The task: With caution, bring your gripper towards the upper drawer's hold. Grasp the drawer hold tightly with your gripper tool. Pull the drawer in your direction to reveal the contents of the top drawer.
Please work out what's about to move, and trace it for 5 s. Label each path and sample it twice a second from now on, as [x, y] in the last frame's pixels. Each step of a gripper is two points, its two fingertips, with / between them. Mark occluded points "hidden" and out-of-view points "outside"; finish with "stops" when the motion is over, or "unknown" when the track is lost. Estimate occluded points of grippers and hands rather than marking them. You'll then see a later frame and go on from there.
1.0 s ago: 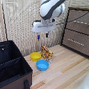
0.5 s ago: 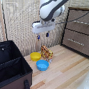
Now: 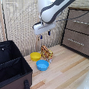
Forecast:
gripper: [49, 35]/[42, 38] [51, 34]/[45, 38] [53, 32]/[47, 37] [53, 29]/[48, 35] [54, 26]/[50, 33] [60, 23]/[56, 30] [68, 22]/[64, 29] [76, 20]/[72, 28] [84, 20]/[79, 28] [88, 19]/[83, 27] [88, 22]/[86, 25]

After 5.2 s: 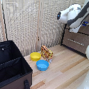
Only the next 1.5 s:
brown fabric drawer with rope handle: [80, 21] [78, 24] [77, 26] [76, 28]
gripper: [87, 23]/[87, 24] [82, 24]/[81, 26] [73, 28]/[72, 29] [71, 27]/[70, 30]

